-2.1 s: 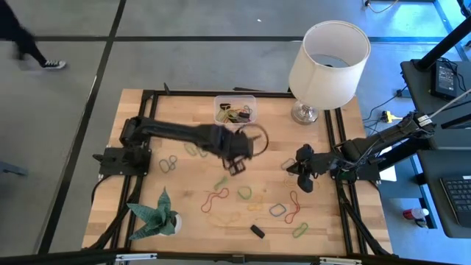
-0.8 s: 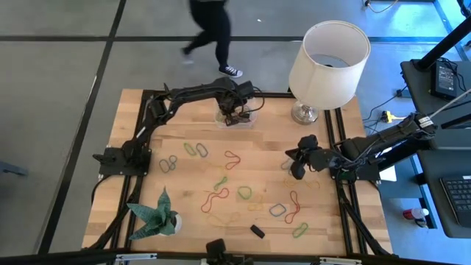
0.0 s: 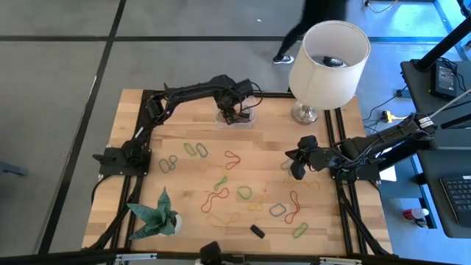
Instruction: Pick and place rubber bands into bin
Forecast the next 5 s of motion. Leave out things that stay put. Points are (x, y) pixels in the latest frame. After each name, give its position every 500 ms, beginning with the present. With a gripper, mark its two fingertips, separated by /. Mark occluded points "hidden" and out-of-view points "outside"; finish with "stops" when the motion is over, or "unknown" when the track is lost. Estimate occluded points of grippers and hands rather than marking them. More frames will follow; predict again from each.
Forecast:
robot's left gripper: (223, 106)/(226, 112) (234, 116)/(235, 120) (237, 157)/(238, 157) (225, 165)/(225, 165) (203, 161)/(203, 161) (195, 159)/(195, 159) (192, 161)/(192, 161) (192, 162)/(191, 162) (191, 154)/(191, 154) (187, 147)/(187, 147) (187, 148)/(187, 148)
robot's right gripper: (285, 154)/(285, 154) (285, 154)/(285, 154) (285, 160)/(285, 159) (284, 164)/(284, 164) (292, 158)/(292, 158) (290, 166)/(298, 164) (289, 172)/(292, 171) (269, 157)/(269, 157) (238, 112)/(238, 112) (234, 107)/(234, 107) (232, 113)/(236, 110)

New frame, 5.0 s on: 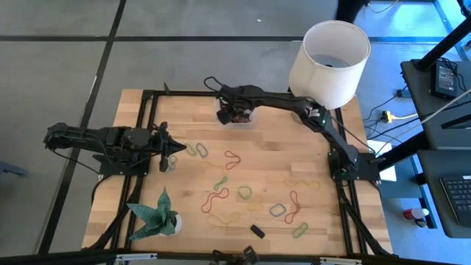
twisted gray-green rubber band: (168, 164) (168, 164) (168, 164) (168, 164) (168, 164) (168, 164) (168, 164) (168, 164) (169, 164) (178, 161) (208, 139)
robot's left gripper: (187, 148)/(187, 148) (187, 148)/(187, 148) (188, 148)/(188, 149) (198, 149)/(198, 149) (206, 149)/(206, 149) (196, 151)/(198, 153) (171, 157)/(177, 161) (166, 166)/(171, 170) (171, 171)/(172, 172) (182, 159)/(182, 160) (200, 123)/(200, 123)
robot's right gripper: (232, 113)/(236, 110) (227, 118)/(230, 115) (246, 149)/(246, 149) (275, 155)/(275, 154) (282, 158)/(282, 158) stops

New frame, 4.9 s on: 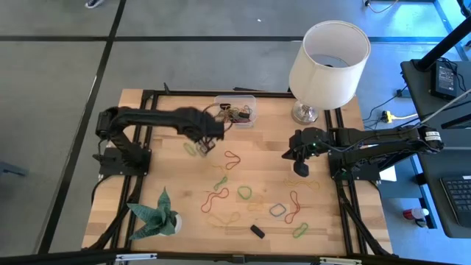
twisted gray-green rubber band: (200, 146) (227, 120) (232, 116) (231, 115) hidden (230, 114) stops
robot's left gripper: (196, 132)/(196, 132) (225, 102)/(225, 102) (222, 107)/(222, 107) (219, 107)/(222, 112) (225, 125)/(227, 129) (242, 154)/(242, 154) (221, 163)/(221, 163) (196, 155)/(196, 155) (190, 154)/(190, 154) stops
robot's right gripper: (282, 158)/(282, 157) (281, 153)/(281, 153) (281, 150)/(281, 150) (281, 150)/(281, 150) (282, 152)/(282, 151) (282, 151)/(282, 151) (280, 152)/(280, 152) (278, 177)/(278, 177) (283, 204)/(286, 201) (283, 208)/(286, 206) (268, 192)/(268, 192)

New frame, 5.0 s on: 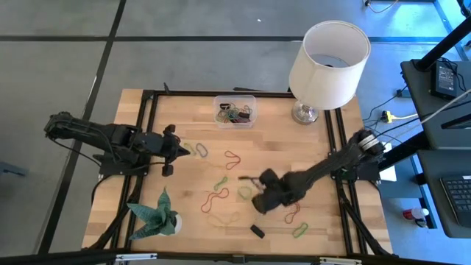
robot's left gripper: (190, 153)/(190, 153) (191, 141)/(191, 141) (190, 133)/(190, 133) (190, 131)/(190, 131) (191, 140)/(191, 140) (193, 155)/(193, 155) (204, 156)/(204, 161) (216, 161)/(215, 169) (216, 168)/(216, 170) (218, 155)/(218, 155) (238, 107)/(238, 107)
robot's right gripper: (268, 192)/(268, 192) (236, 131)/(236, 131) (225, 103)/(225, 103) (226, 110)/(227, 108) (227, 113)/(231, 109) (231, 134)/(231, 133) (260, 169)/(260, 169) (281, 173)/(281, 173) (292, 170)/(292, 169) (293, 168)/(293, 168) (292, 158)/(292, 157)

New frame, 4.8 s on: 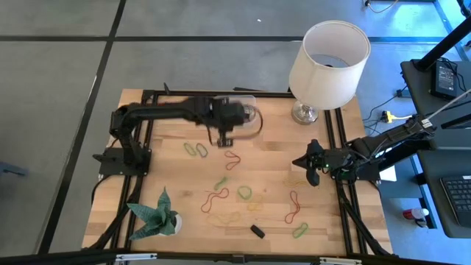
robot's left gripper: (231, 124)/(231, 124) (241, 105)/(241, 105) (236, 114)/(236, 114) (232, 101)/(234, 108) (235, 122)/(236, 125) (228, 156)/(228, 157) (209, 156)/(209, 156) (201, 159)/(201, 159) (199, 160)/(199, 160) (198, 158)/(198, 159) (194, 146)/(194, 146)
robot's right gripper: (292, 164)/(292, 163) (292, 156)/(292, 155) (292, 151)/(293, 151) (292, 151)/(292, 151) (292, 151)/(292, 151) (288, 153)/(288, 153) (292, 175)/(293, 175) (294, 201)/(299, 199) (293, 203)/(299, 200) (284, 195)/(284, 195) (257, 154)/(257, 154)

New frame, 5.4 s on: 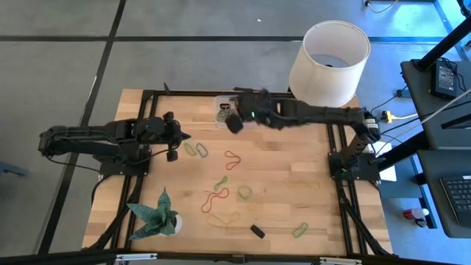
gray-blue rubber band: (202, 150) (202, 150) (202, 150) (202, 150) (202, 150) hidden hidden hidden hidden (232, 113) (233, 116)
robot's left gripper: (190, 137)/(190, 137) (188, 128)/(189, 128) (189, 130)/(189, 130) (189, 138)/(189, 138) (190, 146)/(190, 146) (198, 143)/(199, 149) (199, 141)/(200, 146) (207, 141)/(207, 141) (229, 102)/(229, 102) (238, 102)/(238, 102) (241, 104)/(243, 107)
robot's right gripper: (236, 107)/(236, 107) (234, 101)/(234, 101) (242, 111)/(246, 109) (238, 111)/(244, 107) (252, 158)/(254, 155) (273, 170)/(274, 169) (286, 165)/(286, 164) (291, 164)/(291, 163) (291, 160)/(291, 159) (291, 160)/(291, 158) (291, 155)/(291, 154)

